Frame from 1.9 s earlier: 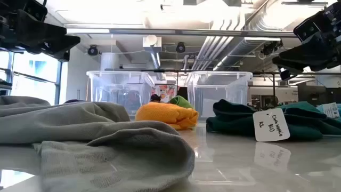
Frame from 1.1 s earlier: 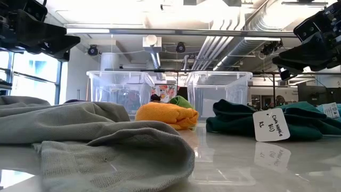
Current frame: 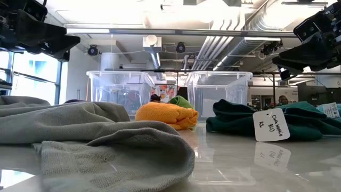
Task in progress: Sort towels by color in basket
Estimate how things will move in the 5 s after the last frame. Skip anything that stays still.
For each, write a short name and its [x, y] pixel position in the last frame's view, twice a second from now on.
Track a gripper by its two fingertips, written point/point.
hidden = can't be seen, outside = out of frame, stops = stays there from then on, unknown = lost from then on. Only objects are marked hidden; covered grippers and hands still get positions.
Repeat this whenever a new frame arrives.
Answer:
dark purple cloth: [81, 112] [81, 112] [81, 112] [81, 112] [90, 103] [100, 94] [108, 84] [115, 72] [121, 61] [120, 92] [123, 106]
robot's left gripper: [80, 41]/[68, 34] [83, 43]/[73, 33] [79, 43]/[67, 37] [84, 89]/[78, 87] [78, 112]/[76, 114] [82, 113]/[82, 113] [111, 39]/[111, 39] [115, 18]/[115, 18] [125, 48]/[125, 48] [127, 65]/[130, 66] [138, 48]/[143, 50]

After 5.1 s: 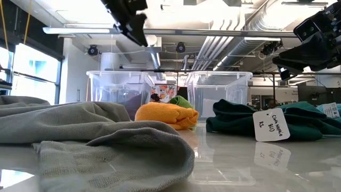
gray cloth: [88, 143] [88, 143] [88, 143] [83, 145] [75, 148] [113, 91] [137, 37] [132, 61] [130, 76] [130, 84] [129, 89]
robot's left gripper: [142, 45]/[146, 46] [152, 11]/[150, 2] outside [95, 91]/[99, 87] [77, 141]/[74, 149] [118, 63]/[118, 63] outside [132, 40]/[132, 40] [116, 67]/[120, 67] [125, 53]/[131, 51] [151, 62]/[156, 61]

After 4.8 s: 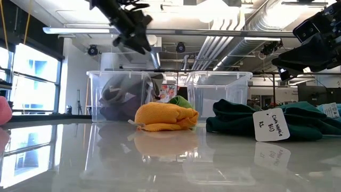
gray cloth: [129, 89] [129, 89] [129, 89] [125, 89] [123, 92] [122, 94] stops
robot's left gripper: [144, 54]/[149, 52] [154, 74]/[159, 74] [154, 75]/[155, 75] [130, 69]/[130, 69] [123, 91]/[124, 91] [129, 64]/[134, 65] [153, 11]/[155, 4] outside outside outside [69, 70]/[70, 69]

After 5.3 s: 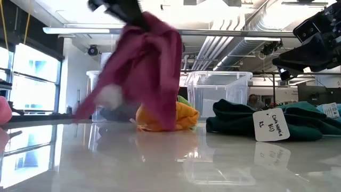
gray cloth: [121, 95] [121, 95] [121, 95] [119, 96] [116, 98] [116, 97] [116, 98] [116, 98] [116, 100] stops
magenta cloth: [141, 71] [117, 51] [143, 67] [137, 81] [136, 84] [135, 70] [133, 76] [132, 77] [128, 82] [125, 87] [125, 87]
robot's left gripper: [145, 30]/[147, 30] [122, 27]/[123, 28] [149, 48]/[150, 48] [123, 74]/[124, 74] [120, 80]/[123, 80] [119, 60]/[121, 60] [101, 62]/[108, 61] [139, 42]/[144, 40] [128, 80]/[134, 81] [123, 91]/[130, 91] [126, 83]/[132, 82]

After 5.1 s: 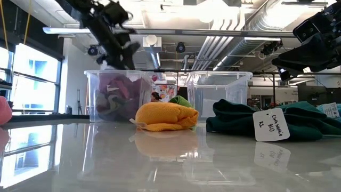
robot's left gripper: [128, 73]/[134, 72] [144, 56]/[149, 55] [145, 77]/[151, 76] [147, 82]/[153, 81] [151, 74]/[151, 74] [141, 68]/[141, 68] [130, 85]/[132, 85] [143, 59]/[146, 57] [153, 40]/[155, 38] [156, 46]/[157, 43] [154, 49]/[156, 46]
robot's right gripper: [278, 59]/[273, 62] [278, 59]/[273, 62] [279, 59]/[273, 62] [278, 59]/[273, 62] [278, 59]/[273, 62] [278, 59]/[273, 62] [279, 59]/[273, 62] [278, 59]/[273, 62] [276, 49]/[272, 54] [285, 1]/[278, 9] [304, 58]/[301, 64]

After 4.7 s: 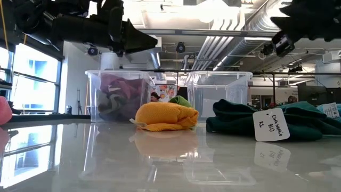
light blue towel: [330, 115] [330, 115] [331, 116] [331, 116] [251, 45] [221, 61] [214, 115] stops
robot's left gripper: [155, 46]/[157, 43] [154, 49]/[156, 46] [154, 50]/[156, 47] [154, 50]/[156, 47] [154, 49]/[156, 46] [154, 50]/[156, 47] [154, 49]/[156, 46] [154, 40]/[155, 37] [156, 34]/[155, 32] [155, 41]/[154, 40] [155, 43]/[154, 42]
robot's right gripper: [276, 14]/[270, 21] outside/[338, 78] outside [337, 118]/[337, 118] [250, 26]/[250, 26] [226, 47]/[228, 46] [223, 48]/[226, 47] [232, 15]/[231, 17] [250, 50]/[246, 49] [260, 80]/[257, 82] [259, 107]/[254, 108]

